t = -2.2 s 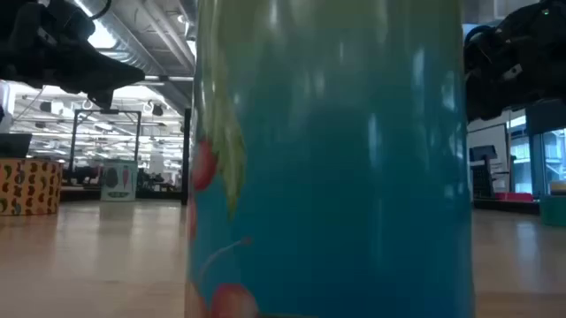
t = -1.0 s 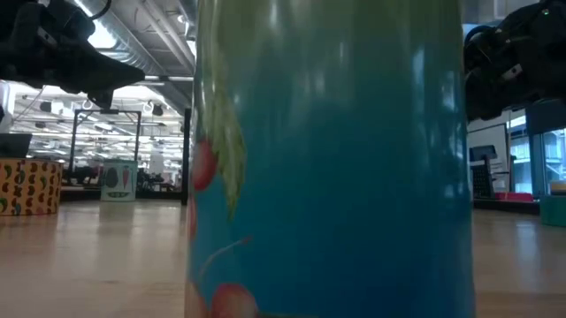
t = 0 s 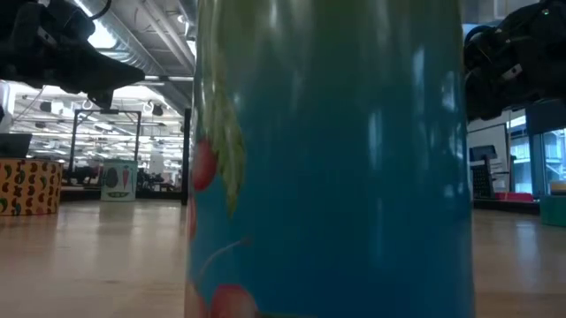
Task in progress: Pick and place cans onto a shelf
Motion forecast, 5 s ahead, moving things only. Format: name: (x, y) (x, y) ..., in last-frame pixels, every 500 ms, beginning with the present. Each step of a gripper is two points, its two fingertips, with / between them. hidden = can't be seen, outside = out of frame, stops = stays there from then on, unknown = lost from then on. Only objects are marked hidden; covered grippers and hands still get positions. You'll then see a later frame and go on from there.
robot's left gripper: (144, 76)/(144, 76) (143, 33)/(143, 33) (132, 16)/(132, 16) (120, 29)/(120, 29) (111, 30)/(111, 30) (111, 31)/(111, 29) (105, 51)/(111, 44) (118, 80)/(127, 78) (126, 118)/(136, 118) (132, 147)/(142, 147) (131, 162)/(140, 162)
robot's right gripper: (419, 116)/(418, 117) (419, 116)/(418, 117) (419, 116)/(418, 117) (415, 120)/(414, 121) (413, 120)/(413, 121) (412, 113)/(411, 114) (405, 77)/(405, 78) outside outside outside outside

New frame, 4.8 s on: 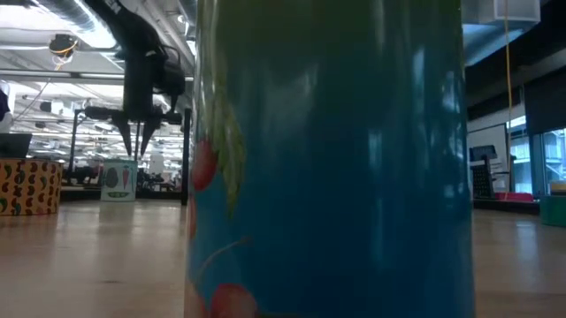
light blue vegetable can: (119, 180) (119, 180) (118, 180) (115, 174) (109, 146) (159, 66) hidden hidden hidden hidden hidden
robot's left gripper: (132, 157)/(142, 157) (129, 167)/(139, 168) (131, 170)/(133, 170) (130, 161)/(130, 161) (124, 126)/(124, 126) (165, 46)/(165, 46) (222, 31)/(222, 31) (246, 69)/(246, 69) (248, 117)/(248, 117) (246, 137)/(246, 137) (239, 142)/(240, 142)

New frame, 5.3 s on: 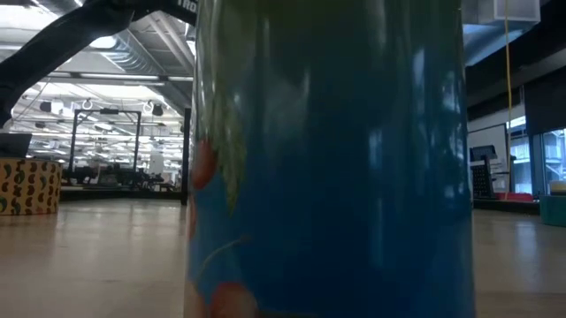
robot's left gripper: (238, 150)/(238, 150) (241, 150)/(241, 150) (241, 150)/(245, 150) (239, 141)/(242, 141) (258, 64)/(261, 61) outside outside outside outside outside outside
robot's right gripper: outside outside outside outside (423, 6)/(423, 7) (443, 26)/(444, 27) (453, 54)/(454, 55) (445, 71)/(453, 72) (440, 107)/(451, 107) (433, 150)/(444, 149) (442, 178)/(452, 177)

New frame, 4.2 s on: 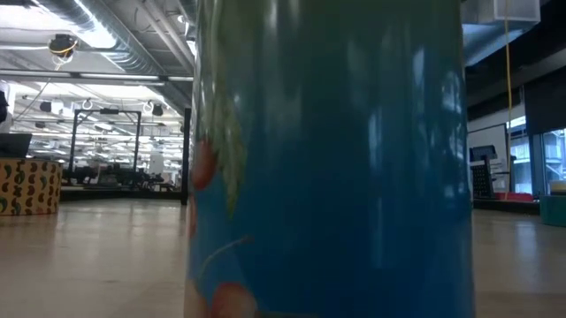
robot's right gripper: (438, 125)/(448, 124) (432, 165)/(442, 164) (441, 183)/(452, 182) (447, 186)/(448, 186) (438, 173)/(439, 173) (423, 137)/(424, 136) (397, 91)/(397, 91) (354, 58)/(354, 58) (319, 69)/(319, 69) (296, 99)/(296, 99) (287, 134)/(287, 134)

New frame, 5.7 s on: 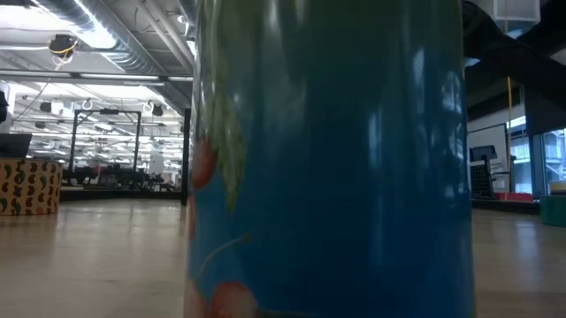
robot's left gripper: outside outside outside outside outside outside outside outside (270, 3)/(270, 3) (284, 89)/(284, 89) (299, 131)/(299, 131)
robot's right gripper: (287, 150)/(287, 150) (285, 149)/(285, 149) (282, 148)/(283, 148) (282, 148)/(282, 148) (284, 148)/(284, 148) (282, 148)/(285, 149) (273, 133)/(275, 134) (287, 41)/(287, 41) outside (334, 0)/(334, 1) (337, 5)/(337, 5)

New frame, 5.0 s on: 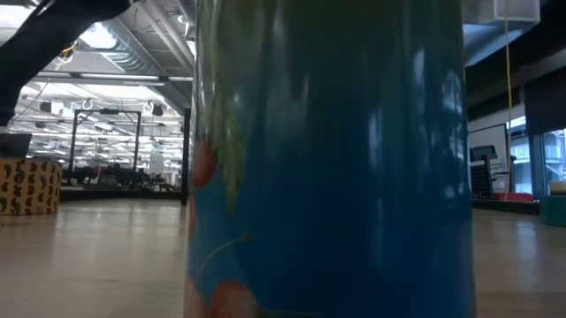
robot's left gripper: (299, 131)/(299, 131) (285, 143)/(285, 143) (282, 145)/(282, 145) (276, 146)/(276, 146) (278, 115)/(278, 115) (255, 26)/(255, 26) (217, 11)/(217, 11) (213, 9)/(213, 3) outside outside outside
robot's right gripper: (337, 5)/(337, 5) (337, 6)/(337, 6) (337, 5)/(337, 6) (337, 6)/(337, 6) (338, 7)/(339, 7) (366, 27)/(366, 27) (366, 13)/(366, 13) (365, 9)/(365, 13) outside/(363, 7) outside outside/(378, 0)

